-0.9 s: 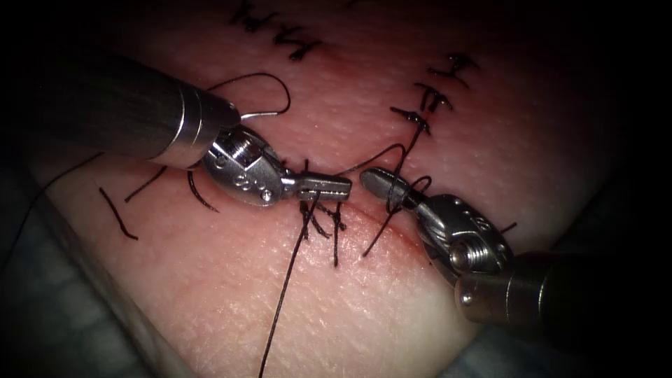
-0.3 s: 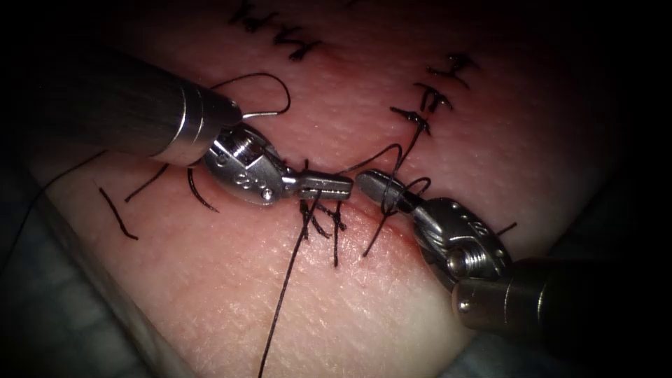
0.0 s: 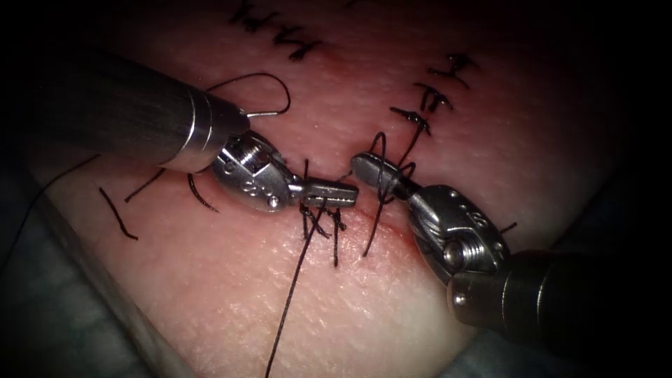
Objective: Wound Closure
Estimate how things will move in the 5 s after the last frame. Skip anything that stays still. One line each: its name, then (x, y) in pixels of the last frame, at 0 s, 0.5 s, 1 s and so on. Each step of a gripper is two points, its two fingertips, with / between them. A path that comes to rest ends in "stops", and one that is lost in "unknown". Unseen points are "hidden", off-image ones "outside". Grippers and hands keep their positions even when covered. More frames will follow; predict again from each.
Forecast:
black suture thread: (322, 207) (345, 233) (350, 248) (348, 243) (345, 237) (353, 211) (367, 207) (373, 204) (362, 203) (349, 193) (339, 174)
left gripper: (357, 190)/(355, 203) (382, 218)/(379, 231) (390, 233)/(385, 247) (387, 228)/(383, 242) (385, 224)/(381, 237) (393, 187)/(388, 201) (410, 177)/(406, 190) (419, 171)/(414, 183) (408, 168)/(403, 181) (396, 150)/(391, 163) (388, 108)/(384, 120)
right gripper: (352, 163)/(356, 158) (340, 149)/(344, 144) (323, 168)/(360, 136) (339, 176)/(377, 147) (355, 185)/(395, 158) (394, 175)/(432, 156) (390, 154)/(426, 139) (388, 140)/(421, 130) (397, 139)/(414, 132) (396, 152)/(403, 147) (381, 186)/(388, 181)

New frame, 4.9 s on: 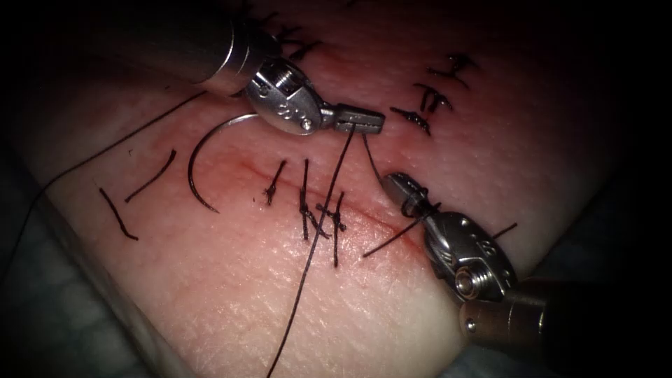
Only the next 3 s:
black suture thread: (336, 176) (353, 166) (367, 157) (370, 154) (377, 155) (384, 160) (384, 163)
left gripper: (384, 118)/(380, 130) (404, 70)/(400, 81) (419, 29)/(416, 39) (421, 15)/(418, 25) (427, 5)/(425, 14) (438, 0)/(436, 6) (446, 0)/(444, 2)
right gripper: (383, 180)/(390, 174) (373, 212)/(380, 207) (363, 242)/(370, 237) (354, 261)/(361, 256) (344, 289)/(352, 284) (332, 308)/(338, 303) (320, 307)/(327, 301)

